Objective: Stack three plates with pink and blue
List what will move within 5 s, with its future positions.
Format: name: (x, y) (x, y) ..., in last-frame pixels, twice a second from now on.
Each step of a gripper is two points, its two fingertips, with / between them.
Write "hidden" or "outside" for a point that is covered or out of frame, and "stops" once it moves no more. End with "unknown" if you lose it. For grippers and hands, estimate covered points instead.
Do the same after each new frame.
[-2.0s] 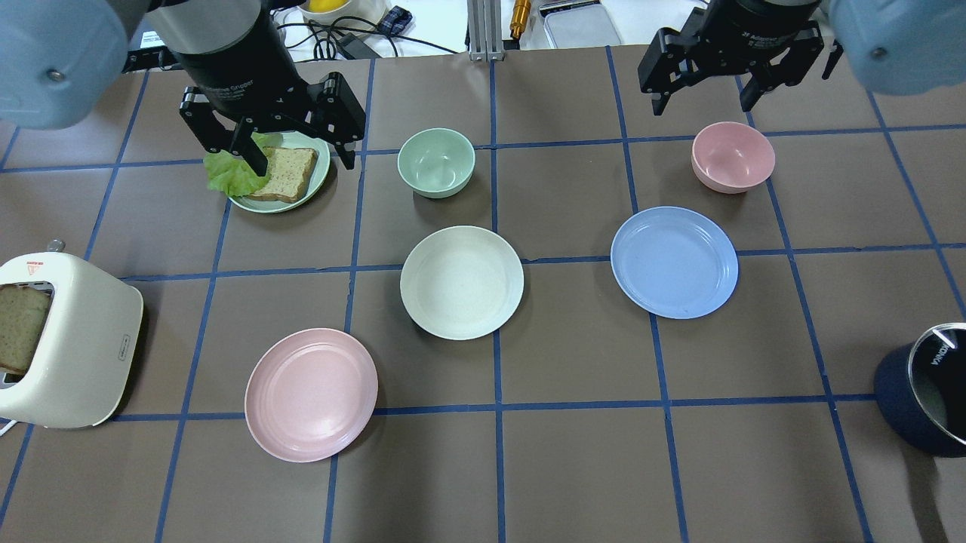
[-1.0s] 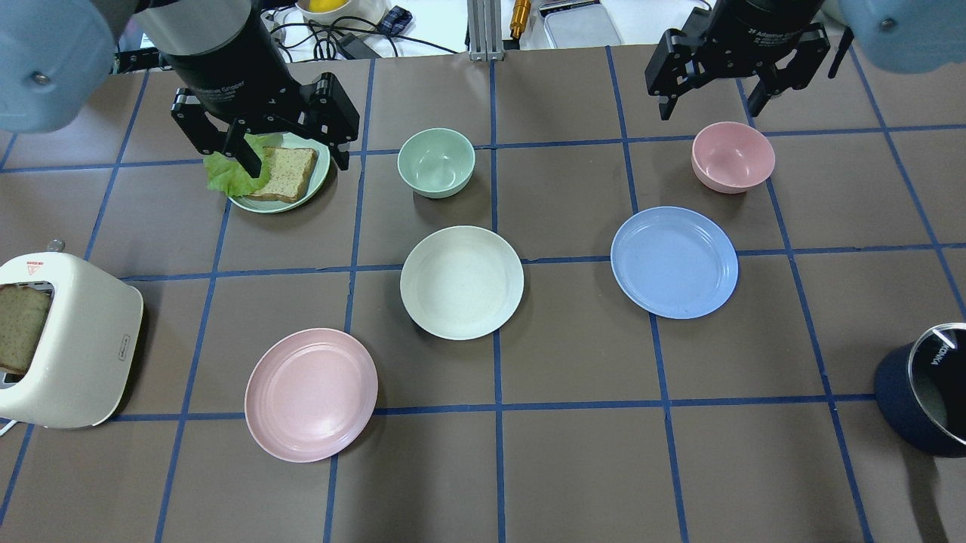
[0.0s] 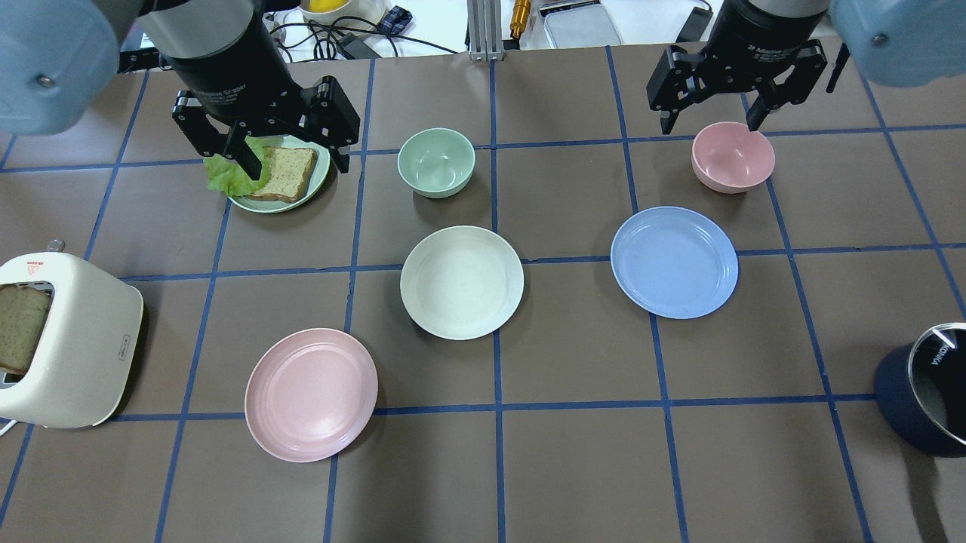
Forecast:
blue plate: (675, 262) (675, 262) (675, 262) (675, 262) (675, 262) (674, 261) (674, 259) (673, 256) (672, 260) (672, 257) (672, 241)
robot's left gripper: (261, 173)/(342, 166) (259, 172)/(341, 166) (253, 175)/(335, 170) (253, 177)/(334, 172) (253, 182)/(335, 177) (266, 208)/(344, 204) (295, 271)/(364, 268) (319, 338)/(381, 333) (337, 379)/(394, 376) (345, 384)/(392, 382) (367, 380)/(374, 380)
robot's right gripper: (668, 130)/(746, 128) (688, 154)/(760, 152) (701, 196)/(766, 196) (718, 235)/(777, 240) (710, 247)/(766, 251) (706, 250)/(758, 254) (716, 255)/(739, 256) (723, 262)/(731, 262) (727, 264)/(731, 264) (727, 259)/(731, 259) (731, 240)/(733, 241)

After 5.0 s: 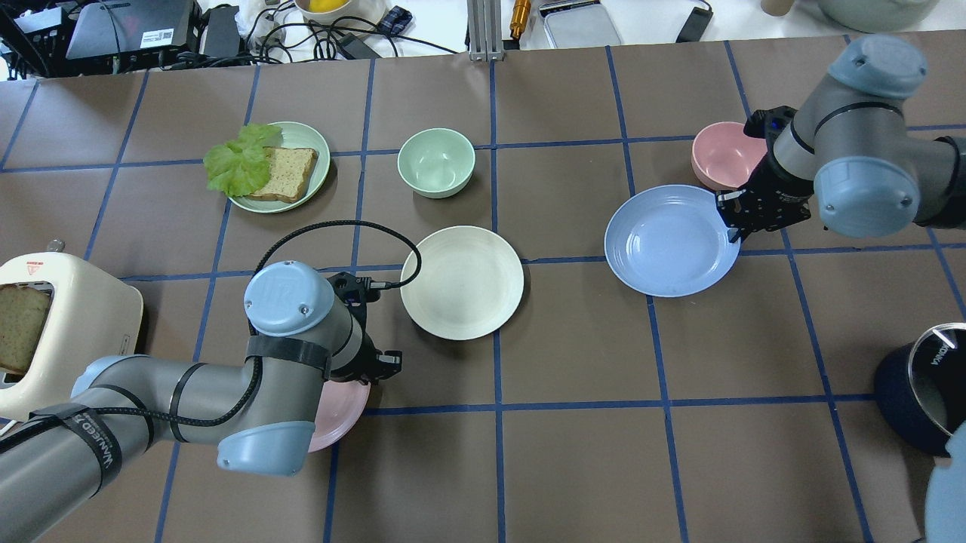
pink plate: (305, 388) (321, 317) (376, 270) (444, 271) (453, 276) (461, 282) stops
blue plate: (672, 240) (675, 232) (676, 229) (676, 225) (676, 224) (676, 223) (639, 221) (552, 237) (478, 242) (459, 249) (453, 253)
robot's left gripper: (367, 376)/(374, 375) (380, 299)/(383, 298) (443, 239)/(446, 238) (502, 250)/(506, 250) (504, 258)/(508, 258) (483, 245)/(518, 243) (413, 221)/(479, 225) (316, 217)/(392, 220) (257, 211)/(336, 207) (245, 203)/(324, 196) (249, 188)/(327, 180)
robot's right gripper: (731, 239)/(734, 239) (734, 230)/(737, 231) (739, 227)/(742, 228) (737, 220)/(740, 220) (737, 223)/(740, 224) (738, 220)/(741, 221) (704, 220)/(707, 220) (613, 242)/(616, 243) (534, 251)/(537, 252) (513, 260)/(516, 261) (510, 264)/(513, 265)

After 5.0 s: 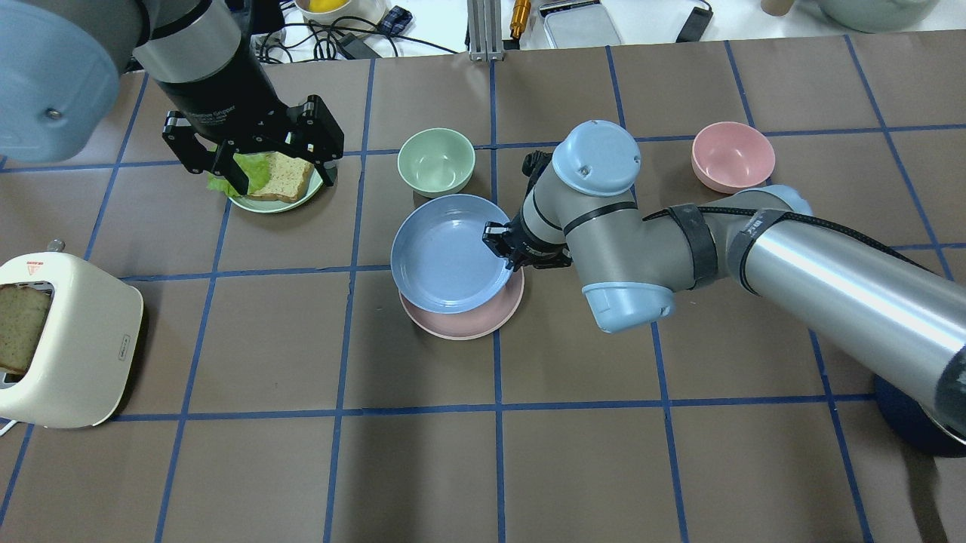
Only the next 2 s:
robot's right gripper: (510, 264)/(513, 265) (511, 268)/(524, 272) (527, 238)/(554, 247) (603, 190)/(647, 198) (662, 126)/(721, 125)

